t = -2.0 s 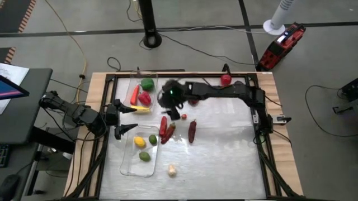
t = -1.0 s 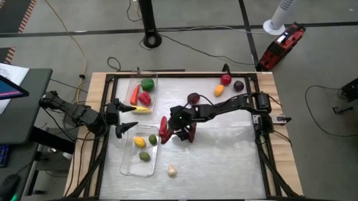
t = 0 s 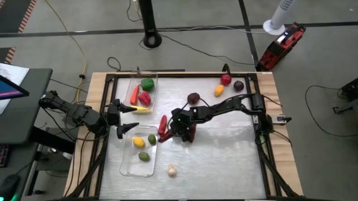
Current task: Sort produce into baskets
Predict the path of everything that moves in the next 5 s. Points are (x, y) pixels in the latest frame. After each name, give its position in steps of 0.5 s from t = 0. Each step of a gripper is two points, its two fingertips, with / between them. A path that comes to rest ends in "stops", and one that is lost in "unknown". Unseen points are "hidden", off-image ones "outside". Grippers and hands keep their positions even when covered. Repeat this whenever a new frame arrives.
red chili pepper with green stem: (167, 136) (159, 118) (145, 98) (143, 102) stops
bright red chili pepper: (162, 125) (162, 125) (162, 125) (162, 125) (162, 125) (162, 125) (162, 125) (163, 123) (164, 121) (166, 118) (155, 112)
robot's right gripper: (174, 133)/(171, 126) (174, 109)/(173, 102) (153, 101)/(154, 94) (149, 102)/(149, 91) (165, 122)/(161, 112) (165, 130)/(160, 117) (162, 131)/(157, 119) (167, 128)/(163, 118) (173, 127)/(170, 120) (171, 118)/(170, 115) (169, 96)/(170, 91)

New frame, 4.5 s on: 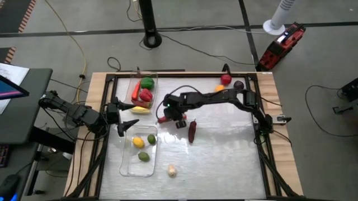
bright red chili pepper: (166, 118) (155, 112) (145, 105) (139, 101) stops
small red strawberry: (183, 117) (183, 117) (183, 117) (183, 117) hidden hidden hidden hidden hidden hidden (147, 150)
robot's right gripper: (171, 118)/(170, 115) (169, 96)/(170, 91) (152, 96)/(152, 89) (166, 109)/(165, 100) (185, 122)/(182, 113) (186, 120)/(184, 112) (188, 120)/(186, 112) (186, 118)/(185, 113) (166, 133)/(163, 128) (152, 141)/(149, 134) (162, 149)/(156, 139)

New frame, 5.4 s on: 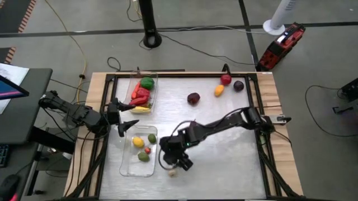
garlic bulb: (172, 171) hidden hidden hidden hidden hidden hidden (146, 97) (146, 104) (148, 107) (148, 107)
robot's right gripper: (174, 169)/(166, 161) (174, 177)/(165, 169) (176, 177)/(166, 168) (176, 177)/(167, 169) (175, 175)/(167, 169) (175, 167)/(170, 162) (173, 136)/(169, 130) (151, 99)/(150, 92) (146, 104)/(145, 92) (182, 121)/(179, 110) (198, 131)/(192, 120)

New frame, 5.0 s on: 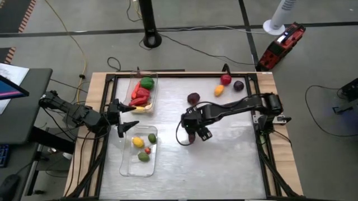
long dark red pepper: (192, 131) (192, 131) (188, 128) (174, 115) (159, 103) (146, 97) (139, 117) (134, 124) stops
robot's left gripper: (136, 108)/(139, 121) (136, 108)/(139, 121) (136, 108)/(139, 121) (136, 108)/(139, 121) (136, 108)/(139, 121) (137, 107)/(139, 120) (136, 107)/(138, 120) (139, 116)/(140, 129) (129, 110)/(134, 121) (114, 123)/(120, 133) (119, 121)/(122, 130)
robot's right gripper: (198, 131)/(192, 120) (197, 129)/(190, 121) (197, 129)/(192, 123) (195, 126)/(192, 122) (176, 100)/(174, 95) (148, 90)/(147, 82) (146, 92)/(145, 80) (175, 106)/(174, 95) (185, 114)/(185, 103) (188, 116)/(187, 104) (187, 117)/(187, 106)

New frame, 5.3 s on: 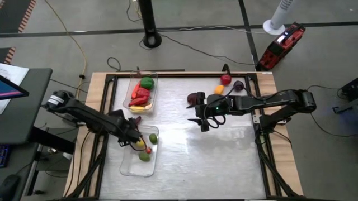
small red strawberry: (149, 150) (152, 151) (154, 151) stops
long dark red pepper: (133, 123) (133, 123) (134, 124) (134, 124) (135, 121) (139, 110) (144, 101) stops
round dark purple vegetable: (194, 99) (194, 99) (194, 99) (194, 99) (194, 99) (194, 99) (194, 99) (194, 99) (194, 99) (178, 99) (162, 99)
clear plastic basket: (140, 151) (142, 150) (145, 150) stops
robot's left gripper: (123, 122)/(125, 131) (128, 124)/(132, 132) (124, 124)/(129, 132) (124, 124)/(128, 131) (127, 128)/(129, 132) (132, 123)/(135, 127) (133, 99)/(139, 105) (140, 96)/(146, 105) (140, 99)/(145, 109) (137, 108)/(140, 119) (138, 102)/(141, 114)
robot's right gripper: (187, 119)/(186, 108) (188, 119)/(186, 108) (188, 121)/(186, 109) (187, 120)/(186, 108) (188, 120)/(187, 108) (191, 116)/(190, 105) (196, 110)/(196, 100) (196, 105)/(197, 95) (191, 104)/(192, 91) (190, 99)/(191, 89) (161, 95)/(162, 84)

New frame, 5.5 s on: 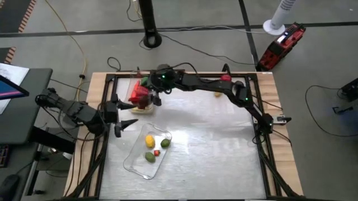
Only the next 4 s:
robot's left gripper: (136, 106)/(138, 118) (136, 107)/(138, 118) (136, 103)/(141, 113) (137, 96)/(144, 105) (140, 94)/(148, 102) (139, 92)/(149, 101) (143, 96)/(152, 105) (145, 97)/(152, 103) (144, 94)/(150, 101)
robot's right gripper: (142, 98)/(141, 85) (167, 99)/(166, 87) (189, 99)/(189, 87) (191, 109)/(192, 97) (189, 110)/(190, 99) (188, 112)/(189, 100) stops

